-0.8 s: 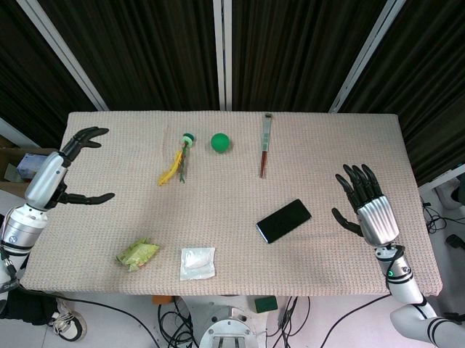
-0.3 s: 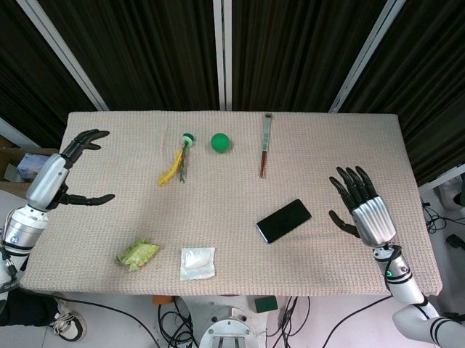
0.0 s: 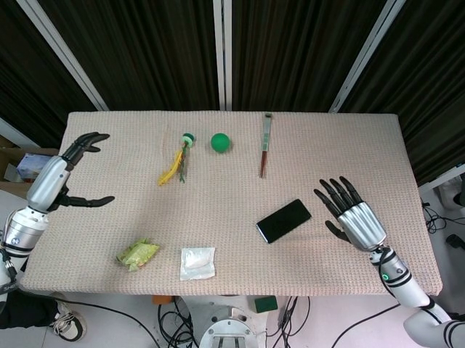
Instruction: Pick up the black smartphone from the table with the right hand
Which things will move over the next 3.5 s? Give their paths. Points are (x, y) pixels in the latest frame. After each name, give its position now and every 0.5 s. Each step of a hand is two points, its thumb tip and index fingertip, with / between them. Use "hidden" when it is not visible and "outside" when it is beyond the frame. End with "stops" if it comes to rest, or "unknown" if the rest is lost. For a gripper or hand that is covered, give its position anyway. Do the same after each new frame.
black smartphone: (284, 221) (284, 221) (284, 221) (285, 222) (284, 221) (282, 218) (270, 208) (254, 197)
left robot hand: (114, 198)/(109, 136) (116, 202)/(112, 142) (115, 203)/(111, 145) (113, 203)/(109, 145) (113, 203)/(109, 146) (112, 202)/(108, 146) (110, 201)/(106, 146) (108, 200)/(104, 146)
right robot hand: (326, 222)/(315, 190) (302, 224)/(291, 207) (289, 227)/(274, 212) (286, 230)/(271, 209) (283, 228)/(272, 206) (274, 221)/(267, 202) (264, 208)/(255, 193) (260, 200)/(242, 181)

